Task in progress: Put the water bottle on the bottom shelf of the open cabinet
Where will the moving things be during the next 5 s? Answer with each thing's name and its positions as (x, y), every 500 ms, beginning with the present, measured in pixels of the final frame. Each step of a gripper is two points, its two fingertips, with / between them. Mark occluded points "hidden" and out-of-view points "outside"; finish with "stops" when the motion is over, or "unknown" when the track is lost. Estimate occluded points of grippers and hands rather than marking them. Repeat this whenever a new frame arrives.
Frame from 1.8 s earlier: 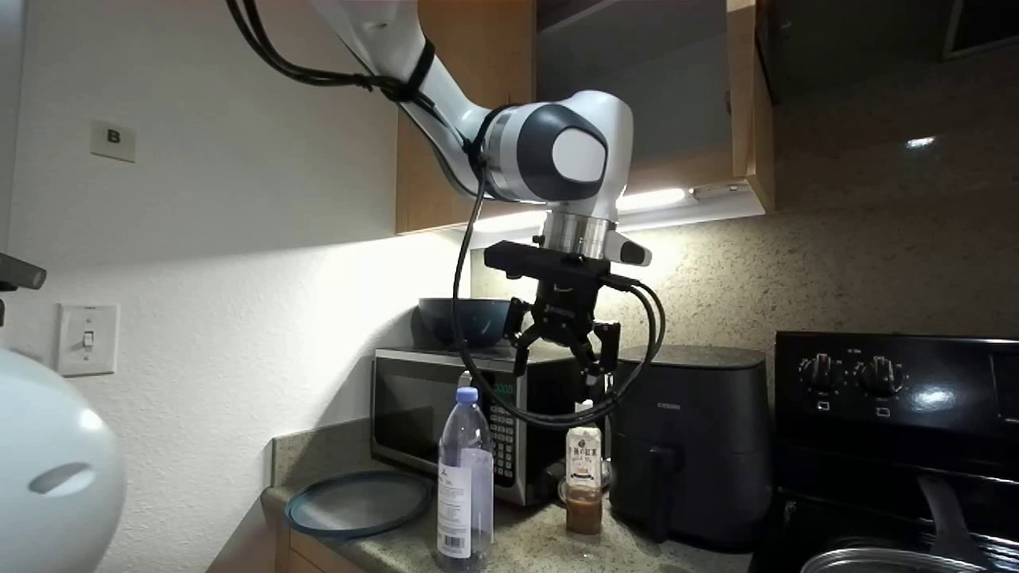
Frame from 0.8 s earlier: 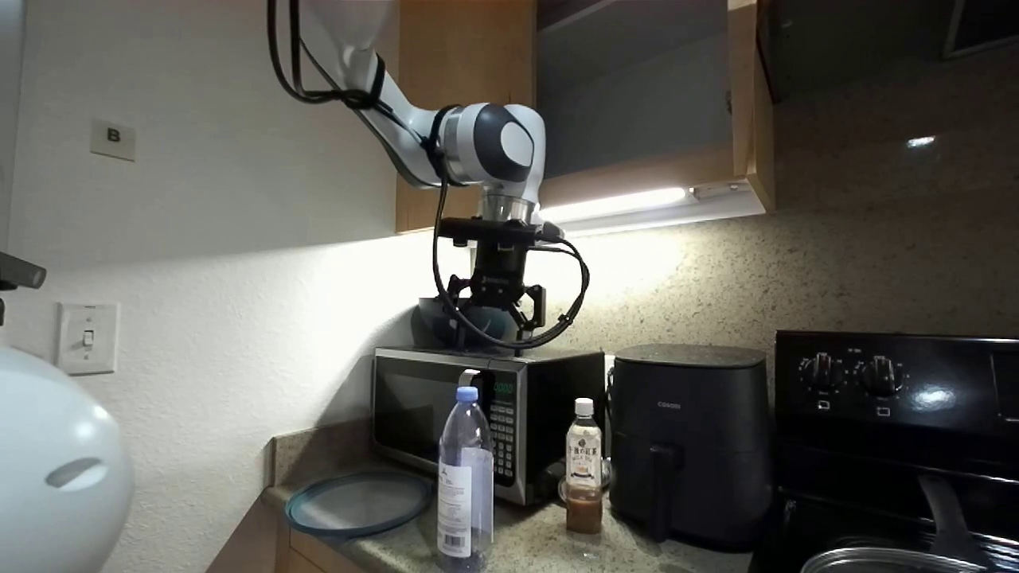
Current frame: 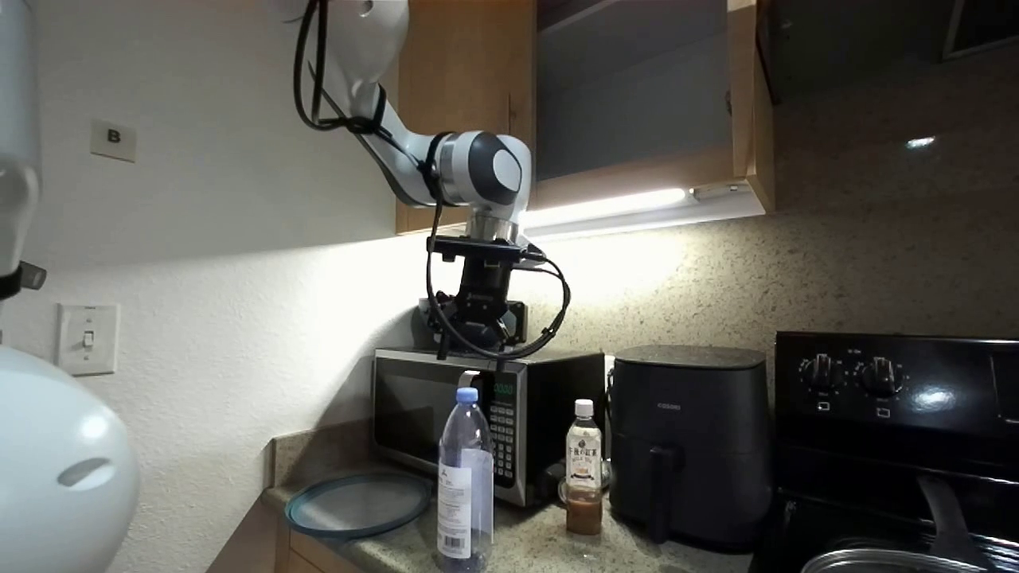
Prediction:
gripper: (499, 370)/(446, 361) (474, 398)/(422, 386) (474, 402)/(423, 389) (481, 410)/(430, 396) (486, 421)/(434, 407) (499, 425)/(447, 413) (497, 417)/(452, 408) (503, 412)/(457, 404) (504, 411)/(453, 402) (493, 422)/(443, 410) (477, 426)/(434, 413)

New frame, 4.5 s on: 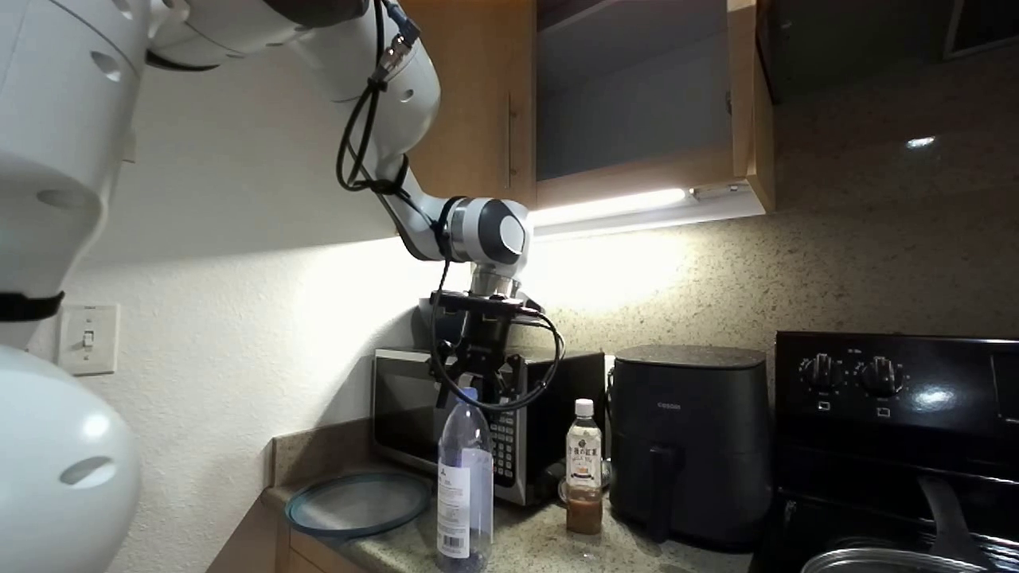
clear water bottle with blue cap: (465, 482) (462, 480) (459, 477) (459, 469) (493, 378) (503, 293) (512, 256) (546, 166) (578, 117) (586, 130) (592, 140)
gripper: (494, 421)/(444, 410) (479, 425)/(434, 412) (467, 424)/(443, 417) (471, 417)/(451, 412) (491, 327)/(471, 325) (487, 228)/(468, 229) (496, 220)/(476, 222) (521, 124)/(503, 129) (556, 90)/(539, 95) (556, 114)/(539, 118) (564, 140)/(548, 142)

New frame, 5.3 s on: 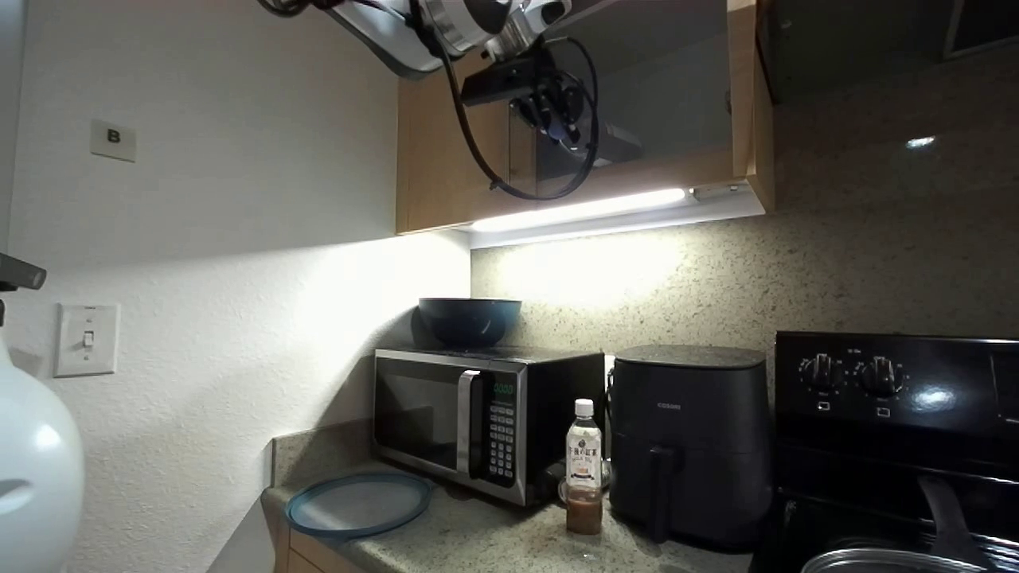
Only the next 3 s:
gripper: (576, 140)/(559, 142) (597, 131)/(581, 134) (600, 141)/(584, 144) (605, 142)/(578, 147) (613, 139)/(574, 147) (611, 133)/(572, 142) (571, 101)/(530, 115)

